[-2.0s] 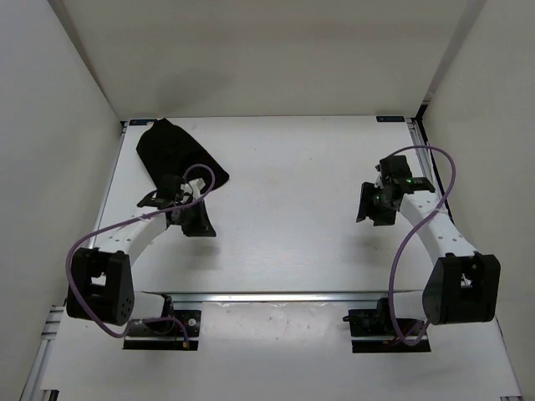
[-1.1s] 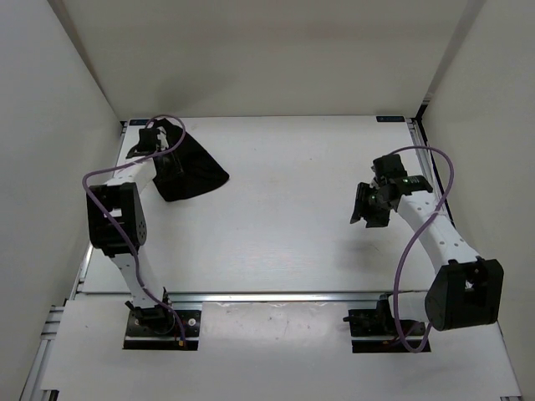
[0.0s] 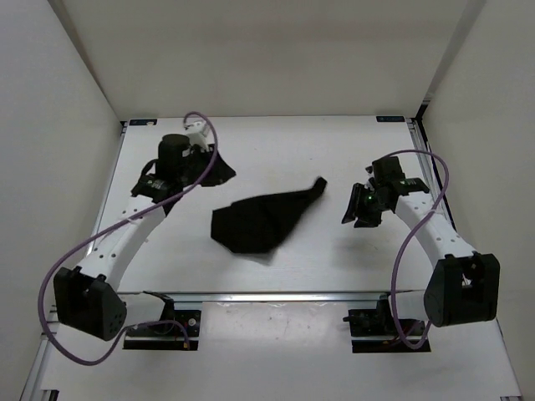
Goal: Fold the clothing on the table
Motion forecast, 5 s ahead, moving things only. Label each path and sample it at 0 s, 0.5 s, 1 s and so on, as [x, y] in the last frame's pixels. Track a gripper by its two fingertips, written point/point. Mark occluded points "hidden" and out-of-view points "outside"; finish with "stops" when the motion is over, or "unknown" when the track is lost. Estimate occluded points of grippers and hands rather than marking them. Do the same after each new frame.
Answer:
black garment: [262, 220] [292, 240] [293, 240] [294, 233] [264, 168] [247, 196] [244, 216] [254, 212] [298, 192] [309, 192] [290, 181]
robot's left gripper: [233, 174]/[237, 174] [232, 217]/[238, 216] [230, 235]/[239, 234] [245, 223]/[245, 223] [268, 127]/[268, 127] [242, 232]/[244, 231] [238, 222]/[239, 222] [234, 229]/[235, 229] [235, 229]/[235, 229] [233, 233]/[233, 233] [226, 237]/[227, 237]
robot's right gripper: [343, 221]/[354, 225] [312, 207]/[326, 208] [289, 219]/[302, 218] [290, 209]/[302, 207] [307, 207]/[319, 207] [313, 208]/[325, 209] [277, 210]/[287, 210] [268, 218]/[275, 219] [289, 192]/[289, 192] [294, 185]/[294, 185] [301, 126]/[301, 126]

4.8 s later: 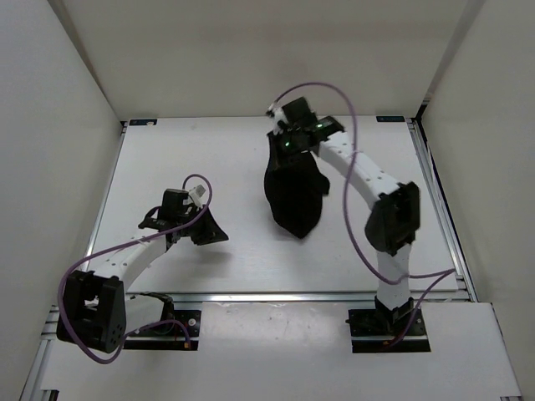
black garment: [295, 189] [281, 168] [282, 178] [283, 189] [283, 199] [284, 200] [286, 201] [290, 202] [315, 187] [291, 225] [285, 233]
robot's left gripper: [227, 237]/[227, 237] [224, 239]/[224, 239] [228, 242]/[228, 242] [233, 236]/[234, 236] [230, 235]/[231, 235] [230, 237]/[230, 237] [229, 238]/[229, 238] [228, 239]/[229, 239] [229, 240]/[229, 239] [226, 242]/[226, 241] [250, 231]/[250, 231]
robot's right gripper: [270, 168]/[270, 168] [329, 195]/[333, 196] [335, 208]/[347, 210] [314, 181]/[323, 181] [321, 185]/[331, 186] [320, 184]/[324, 185] [308, 163]/[308, 163] [306, 164]/[306, 164] [323, 140]/[323, 140] [273, 243]/[285, 231] [325, 212]/[327, 212]

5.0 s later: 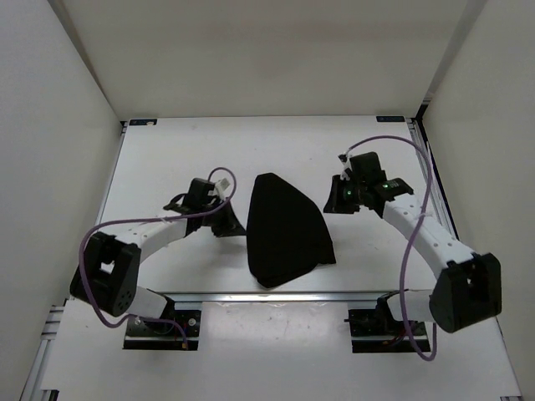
black garment: [285, 233] [285, 232] [283, 234] [286, 232] [318, 214] [287, 188] [288, 223] [297, 238] [299, 235] stops
robot's left gripper: [246, 233]/[246, 233] [251, 258]/[252, 258] [250, 264]/[250, 264] [245, 261]/[245, 261] [227, 238]/[228, 238] [223, 238]/[224, 238] [220, 245]/[230, 242] [234, 252]/[238, 249] [250, 258]/[256, 251] [265, 257]/[270, 253] [257, 250]/[263, 247]
robot's right gripper: [325, 209]/[326, 209] [326, 244]/[336, 246] [327, 251]/[334, 255] [323, 248]/[323, 248] [333, 211]/[333, 211] [290, 165]/[290, 165] [314, 266]/[314, 266] [334, 262]/[334, 262] [336, 264]/[336, 264] stops

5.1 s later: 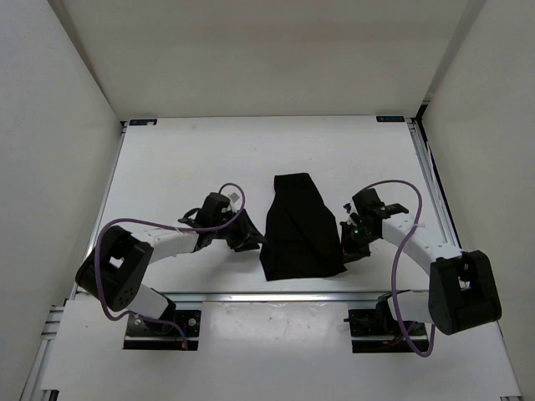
black garment: [300, 234] [300, 234] [300, 234] [301, 232] [304, 219] [294, 214] [275, 219] [277, 217] [276, 217] [281, 220] [281, 225]
robot's left gripper: [259, 246]/[266, 241] [264, 242]/[272, 238] [263, 249]/[272, 246] [273, 246]/[273, 246] [324, 194]/[324, 194] [248, 222]/[248, 222] [230, 235]/[230, 235] [226, 234]/[226, 234] [227, 235]/[227, 235] [228, 237]/[228, 237] [233, 250]/[233, 250]
robot's right gripper: [339, 262]/[339, 262] [338, 263]/[338, 263] [338, 262]/[338, 262] [337, 262]/[339, 262] [338, 240]/[360, 250] [330, 238]/[353, 247] [314, 231]/[327, 235] [306, 239]/[314, 243] [304, 242]/[307, 244] [329, 233]/[329, 233] [328, 232]/[337, 235]

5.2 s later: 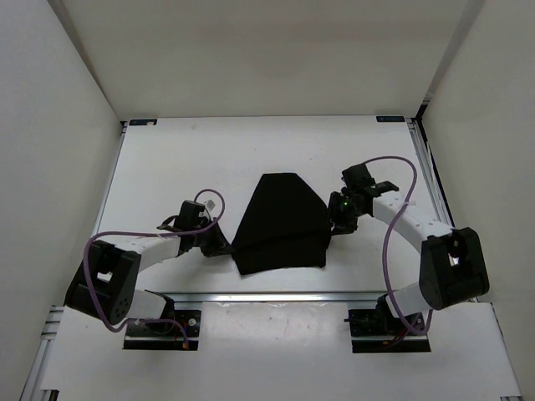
robot's left gripper: [234, 251]/[234, 251] [236, 238]/[242, 235] [226, 260]/[234, 256] [233, 261]/[239, 256] [237, 265]/[237, 265] [237, 265]/[237, 265] [237, 264]/[237, 264] [237, 263]/[237, 263] [233, 258]/[233, 258] [235, 257]/[235, 257] [235, 262]/[241, 256]
robot's right gripper: [322, 230]/[331, 233] [324, 244]/[333, 248] [326, 245]/[334, 249] [324, 247]/[333, 251] [325, 259]/[333, 263] [315, 253]/[322, 258] [325, 250]/[330, 253] [317, 253]/[323, 256] [331, 257]/[331, 257] [335, 259]/[338, 261] [326, 253]/[331, 256]

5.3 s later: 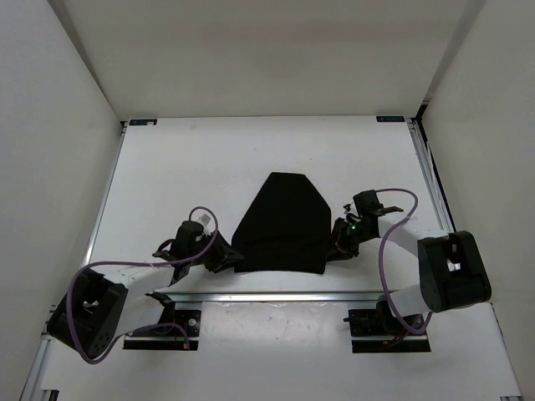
black garment: [283, 229] [283, 229] [283, 230] [292, 173] [297, 169] [297, 202] [293, 191] [285, 227] [292, 226] [298, 222] [299, 226]
robot's left gripper: [237, 263]/[243, 258] [240, 263]/[240, 263] [240, 263]/[240, 263] [245, 180]/[245, 180] [243, 154]/[243, 154] [240, 154]/[240, 154] [250, 142]/[250, 142] [241, 196]/[241, 196] [245, 192]/[245, 192] [259, 180]/[259, 180] [255, 225]/[255, 225]
robot's right gripper: [321, 256]/[326, 258] [319, 255]/[328, 261] [320, 267]/[322, 268] [333, 166]/[333, 166] [347, 164]/[347, 164] [364, 152]/[364, 152] [370, 140]/[370, 140] [348, 212]/[348, 212] [345, 191]/[345, 191] [349, 183]/[349, 183] [345, 230]/[345, 230]

